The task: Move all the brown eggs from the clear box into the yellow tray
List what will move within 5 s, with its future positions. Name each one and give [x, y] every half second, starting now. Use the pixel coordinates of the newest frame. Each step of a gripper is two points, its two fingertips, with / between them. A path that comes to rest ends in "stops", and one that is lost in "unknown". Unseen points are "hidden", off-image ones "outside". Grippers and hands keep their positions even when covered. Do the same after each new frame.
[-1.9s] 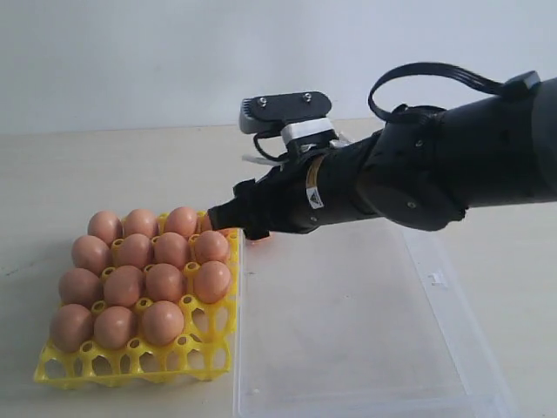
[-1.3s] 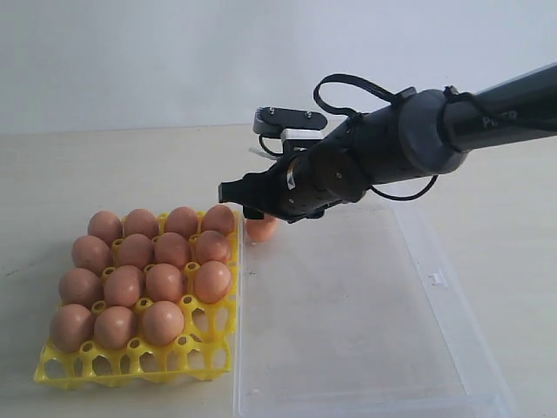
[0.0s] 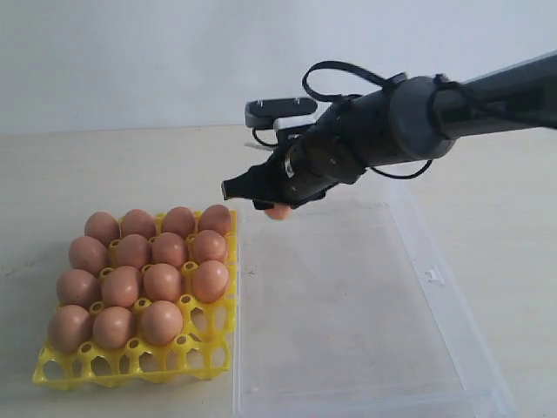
brown egg: [278, 203] [226, 225] [195, 280] [192, 290] [199, 298] [208, 319] stops
robot's right gripper: [254, 195]/[288, 190] [173, 248]/[208, 225] [157, 291]/[193, 264] [166, 299]/[201, 270] [160, 304]/[210, 264] [221, 208]/[221, 207] [413, 86]/[413, 86] outside outside outside outside

